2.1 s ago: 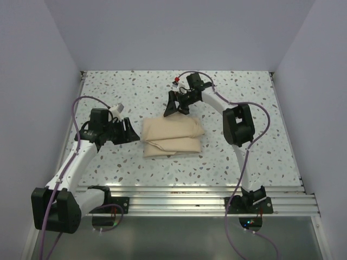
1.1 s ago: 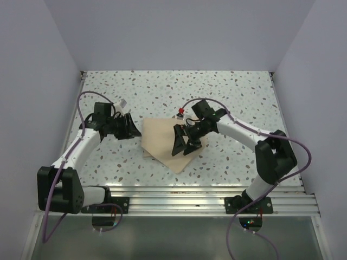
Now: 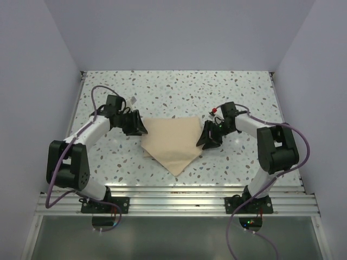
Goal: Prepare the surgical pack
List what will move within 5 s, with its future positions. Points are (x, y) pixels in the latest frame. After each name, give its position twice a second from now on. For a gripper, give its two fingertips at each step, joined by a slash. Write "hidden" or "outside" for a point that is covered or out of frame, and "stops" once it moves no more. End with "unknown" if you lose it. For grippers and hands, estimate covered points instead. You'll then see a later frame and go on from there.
beige cloth-wrapped pack: (173, 142) (173, 142) (173, 142) (171, 139) (170, 136) (170, 134) (170, 134) (169, 134) stops
robot's left gripper: (142, 134)/(147, 132) (135, 123)/(145, 123) (138, 134)/(145, 133) (132, 139)/(141, 137) (136, 135)/(146, 135) (155, 139)/(165, 145) (163, 142)/(173, 151) (160, 141)/(168, 148) (162, 143)/(164, 145) (165, 144)/(167, 145) (170, 143)/(171, 144)
robot's right gripper: (197, 145)/(202, 148) (200, 130)/(209, 135) (199, 137)/(207, 142) (189, 136)/(197, 141) (180, 109)/(190, 117) (210, 118)/(224, 126) (210, 134)/(224, 142) (209, 136)/(223, 144) (198, 140)/(212, 148) (190, 137)/(200, 145) (184, 140)/(186, 142)

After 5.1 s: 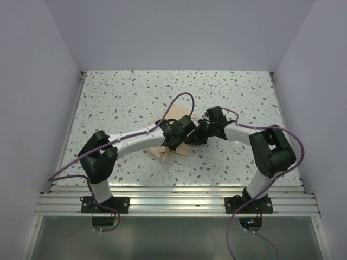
beige cloth-wrapped pack: (168, 133) (165, 133) (160, 132) (157, 131) (157, 131) (157, 134) (157, 135) (156, 135) (156, 136) stops
robot's right gripper: (183, 140)/(185, 142) (173, 137)/(173, 138) (164, 133)/(165, 136) (165, 132)/(165, 132) (170, 125)/(170, 125) (178, 121)/(178, 121) (192, 129)/(192, 129) (169, 133)/(169, 133) (172, 133)/(172, 133) (183, 127)/(183, 127) (170, 124)/(170, 124)

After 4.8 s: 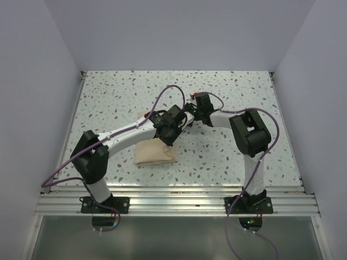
beige cloth-wrapped pack: (156, 138) (155, 140) (155, 140) (155, 140) (157, 141) (163, 135) stops
robot's left gripper: (170, 142)/(171, 143) (168, 144)/(174, 149) (163, 131)/(163, 131) (160, 163)/(160, 163) (150, 165)/(150, 165) (134, 143)/(141, 143) (143, 132)/(151, 133) (167, 142)/(168, 142) (155, 160)/(155, 160) (162, 139)/(163, 139) (155, 153)/(155, 152)
robot's right gripper: (171, 123)/(171, 123) (183, 123)/(184, 124) (180, 110)/(186, 115) (157, 103)/(161, 106) (165, 120)/(169, 123) (185, 119)/(193, 124) (192, 134)/(200, 142) (181, 122)/(182, 123) (178, 140)/(178, 141) (177, 128)/(177, 129) (178, 144)/(178, 144)

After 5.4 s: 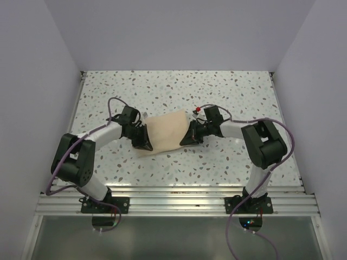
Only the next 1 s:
robot's left gripper: (152, 149)/(152, 149) (144, 139)/(152, 137) (144, 132)/(159, 130)
robot's right gripper: (180, 144)/(181, 144) (185, 137)/(198, 139) (195, 138)/(210, 140)

